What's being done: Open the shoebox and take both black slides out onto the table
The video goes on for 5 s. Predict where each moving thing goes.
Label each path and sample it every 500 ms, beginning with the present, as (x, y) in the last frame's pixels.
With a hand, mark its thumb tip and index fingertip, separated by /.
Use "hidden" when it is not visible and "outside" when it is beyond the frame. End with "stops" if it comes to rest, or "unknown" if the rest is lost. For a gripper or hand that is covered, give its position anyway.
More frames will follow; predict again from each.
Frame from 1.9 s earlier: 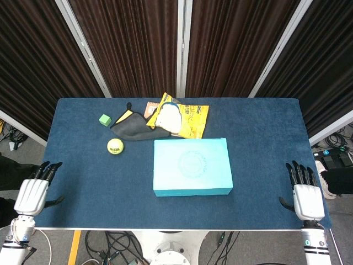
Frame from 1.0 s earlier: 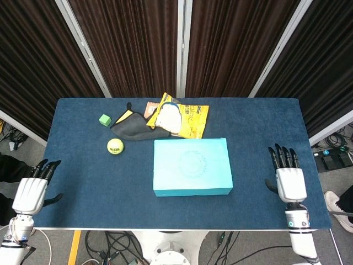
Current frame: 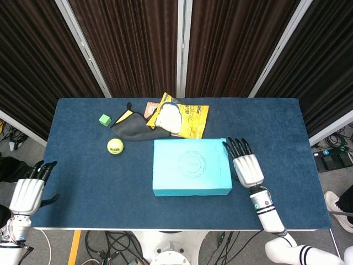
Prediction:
turquoise shoebox: (192, 167) (183, 167) (182, 168) (182, 168) (178, 167) (177, 166) (180, 161) (187, 150) (196, 140) stops
right robot hand: (231, 172)/(223, 142) (218, 184)/(210, 152) (229, 182)/(218, 151) (221, 174)/(208, 147) (218, 177)/(204, 152) (218, 173)/(211, 159) (224, 170)/(220, 150) (229, 157)/(235, 140) (231, 137)/(246, 129) (246, 130)/(266, 101) (239, 137)/(254, 103)

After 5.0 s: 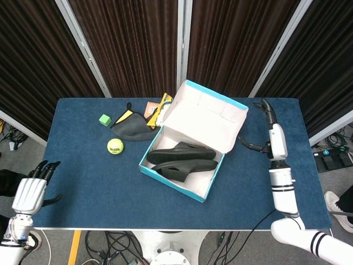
left robot hand: (62, 195)/(60, 162) (59, 195)/(57, 162) (58, 195)/(56, 162) (57, 195)/(55, 162) stops
right robot hand: (239, 137)/(254, 103) (202, 159)/(199, 134) (195, 174)/(191, 158) (198, 181)/(192, 158) (200, 180)/(195, 155) (201, 177)/(195, 156) (200, 177)/(194, 158) (199, 176)/(193, 156) (196, 176)/(192, 157) (196, 175)/(192, 159) (197, 172)/(192, 155)

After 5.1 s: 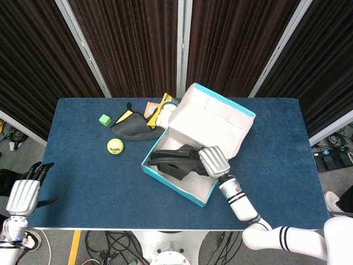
black slide sandal: (181, 167) (195, 150) (250, 155) (271, 160) (282, 158) (271, 161) (270, 158) (275, 145) (279, 141) stops
left robot hand: (57, 197)/(54, 163) (58, 196)/(56, 163) (63, 195)/(61, 163) (67, 197)/(66, 164) (65, 197)/(65, 165) (64, 198)/(64, 165) (64, 198)/(65, 165) (64, 198)/(64, 164) (62, 197)/(61, 164) (59, 196)/(58, 164) (56, 196)/(53, 163)
right robot hand: (197, 171)/(192, 154) (214, 155)/(210, 140) (266, 166)/(266, 150) (286, 178)/(289, 162) (291, 177)/(295, 166) (282, 177)/(284, 162) (275, 172)/(289, 153) (259, 167)/(279, 139) (229, 168)/(238, 133) (206, 168)/(203, 136) (190, 163)/(182, 138)

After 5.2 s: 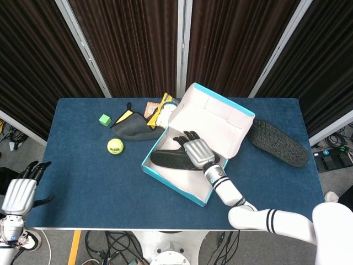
black slide sandal: (185, 158) (184, 160) (184, 160) (183, 157) (192, 154) (216, 162) (246, 179) (254, 183) (254, 183) (250, 181) (247, 181)
left robot hand: (54, 195)/(51, 162) (51, 196)/(48, 162) (50, 195)/(46, 162) (52, 195)/(49, 162) (57, 196)/(55, 162) (64, 196)/(64, 163) (72, 198)/(74, 164) (75, 200)/(78, 166) stops
right robot hand: (184, 162)/(173, 139) (181, 165)/(171, 145) (180, 167)/(170, 148) (181, 165)/(172, 145) (190, 163)/(182, 143) (211, 169)/(203, 151) (240, 186)/(232, 169) (247, 189)/(240, 175) (245, 189)/(237, 178) (240, 188)/(232, 180) (238, 187)/(224, 162)

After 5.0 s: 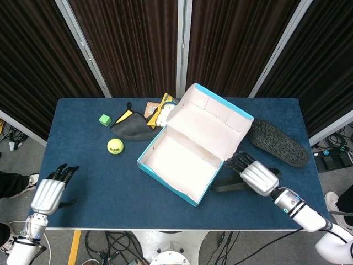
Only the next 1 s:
black slide sandal: (247, 181) (245, 189) (245, 190)
right robot hand: (238, 187)/(224, 162) (259, 185)/(248, 147) (279, 197)/(280, 158)

